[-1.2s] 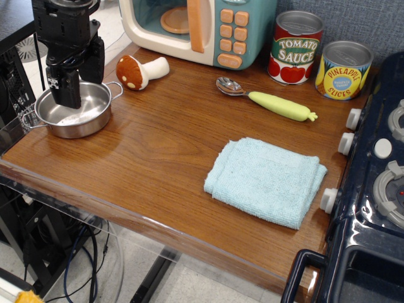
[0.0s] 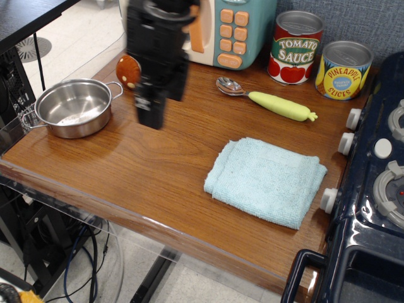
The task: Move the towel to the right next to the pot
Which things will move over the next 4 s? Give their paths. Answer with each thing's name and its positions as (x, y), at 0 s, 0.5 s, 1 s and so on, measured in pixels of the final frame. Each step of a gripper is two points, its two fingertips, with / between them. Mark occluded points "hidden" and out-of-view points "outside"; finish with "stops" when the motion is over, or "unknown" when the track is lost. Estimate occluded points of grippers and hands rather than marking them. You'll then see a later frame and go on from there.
light blue folded towel: (266, 181) (266, 181) (266, 181) (266, 181) (255, 178) (224, 168) (168, 156) (125, 158) (110, 163)
black robot gripper: (150, 128)/(153, 124) (212, 164)/(215, 159) (254, 190)/(256, 184) (264, 200)/(266, 194) (260, 202)/(262, 196) (230, 190)/(231, 184) (175, 176)/(176, 170) (134, 178)/(135, 172) (118, 183)/(119, 177)

